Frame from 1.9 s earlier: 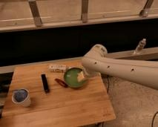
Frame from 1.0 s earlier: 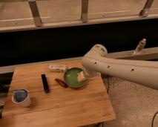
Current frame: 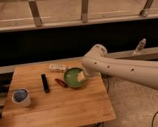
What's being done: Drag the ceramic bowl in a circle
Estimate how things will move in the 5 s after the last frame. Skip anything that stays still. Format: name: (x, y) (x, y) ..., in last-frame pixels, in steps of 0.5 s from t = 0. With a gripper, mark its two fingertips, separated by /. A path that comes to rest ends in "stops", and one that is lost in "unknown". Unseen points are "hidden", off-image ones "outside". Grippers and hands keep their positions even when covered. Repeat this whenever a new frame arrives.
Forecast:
green ceramic bowl: (76, 78) (76, 78) (76, 78) (76, 78) (76, 78) (76, 78) (73, 80) (73, 82) (80, 82) (82, 81) (81, 79)
dark red oblong object: (61, 83) (61, 83) (61, 83) (61, 83) (61, 83) (61, 83) (60, 84) (58, 85) stops
robot's right gripper: (80, 80)/(97, 75) (79, 80)/(96, 74) (74, 76)/(90, 70) (75, 77)/(91, 71) (76, 81)/(91, 77) (74, 86)/(88, 83) (77, 87)/(84, 86) (82, 85)/(83, 85) (89, 82)/(90, 82) (92, 81)/(93, 81) (90, 79)/(91, 79)

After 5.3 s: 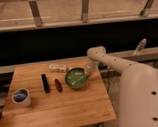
green ceramic bowl: (77, 78) (75, 79) (76, 84) (76, 89) (83, 80) (83, 73) (79, 78) (79, 85) (80, 92) (84, 83) (85, 77)
robot's right gripper: (87, 77)/(87, 77) (85, 77)/(86, 77) (80, 84)/(81, 84) (85, 87)/(86, 86) (94, 77)/(95, 77) (94, 71)/(95, 71) (89, 75)/(90, 75) (88, 86)/(89, 85) (91, 88)/(92, 88) (96, 79)/(97, 79) (95, 73)/(96, 73)

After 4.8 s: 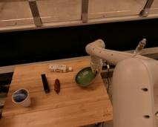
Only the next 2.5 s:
green ceramic bowl: (86, 77) (82, 78) (75, 90) (70, 99) (72, 95) (75, 92)
robot's right gripper: (96, 74)/(97, 74) (93, 76)/(94, 76) (85, 86)/(86, 86) (78, 96)/(85, 93) (76, 90)/(91, 86) (79, 84)/(93, 81)

